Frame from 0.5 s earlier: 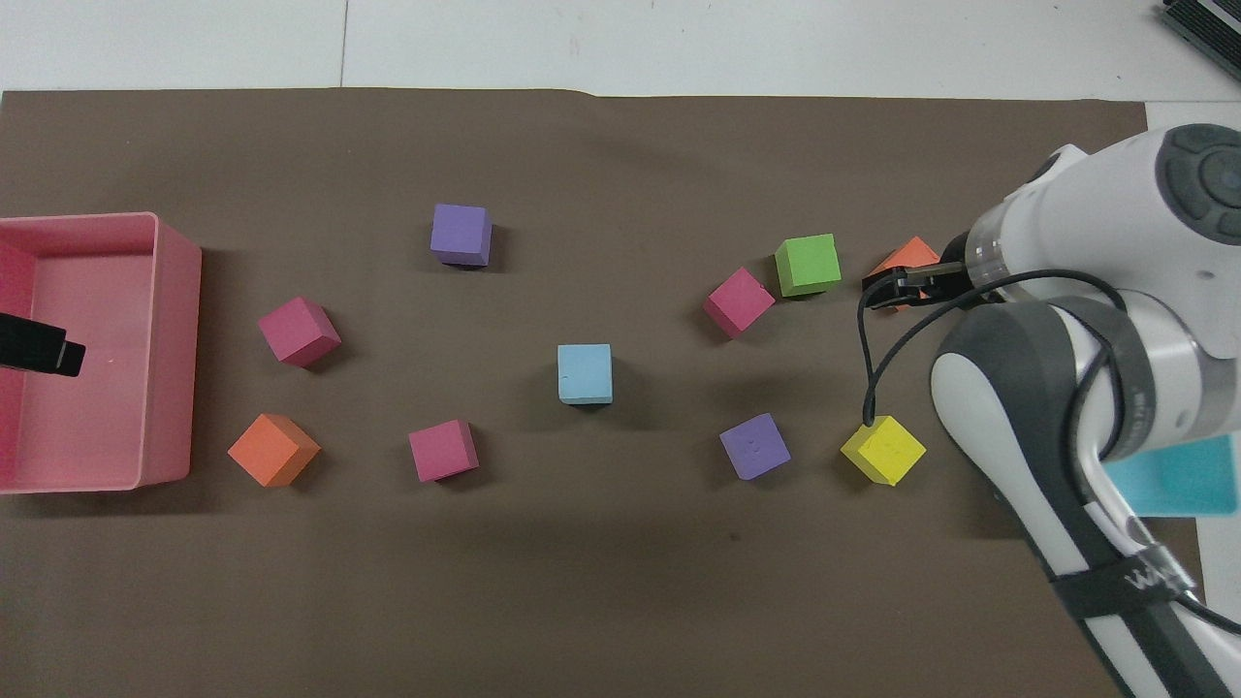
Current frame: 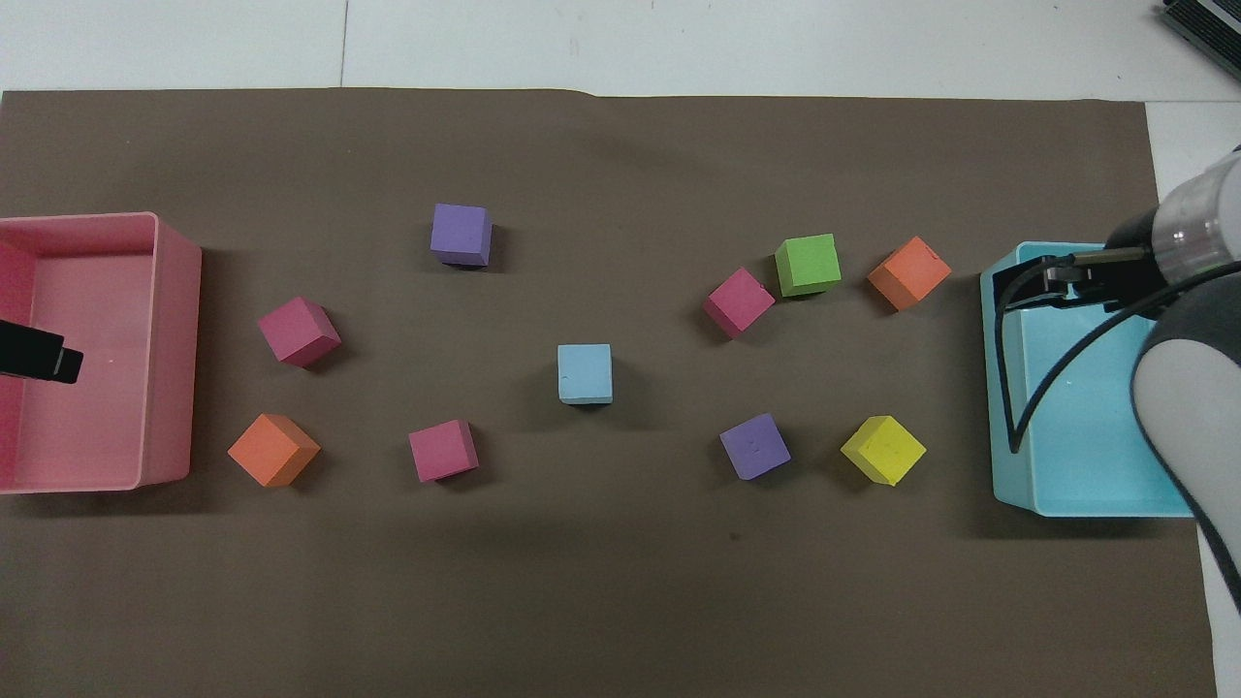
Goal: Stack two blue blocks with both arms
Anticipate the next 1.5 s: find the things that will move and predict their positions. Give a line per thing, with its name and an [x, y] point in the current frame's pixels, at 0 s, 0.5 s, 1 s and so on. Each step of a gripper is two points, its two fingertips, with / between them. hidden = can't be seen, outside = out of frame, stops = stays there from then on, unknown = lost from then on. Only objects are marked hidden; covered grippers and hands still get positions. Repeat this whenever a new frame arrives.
robot's right gripper: [1099, 299]/[998, 301] [1225, 341]/[1108, 338] outside/[1147, 370] outside/[1136, 369]

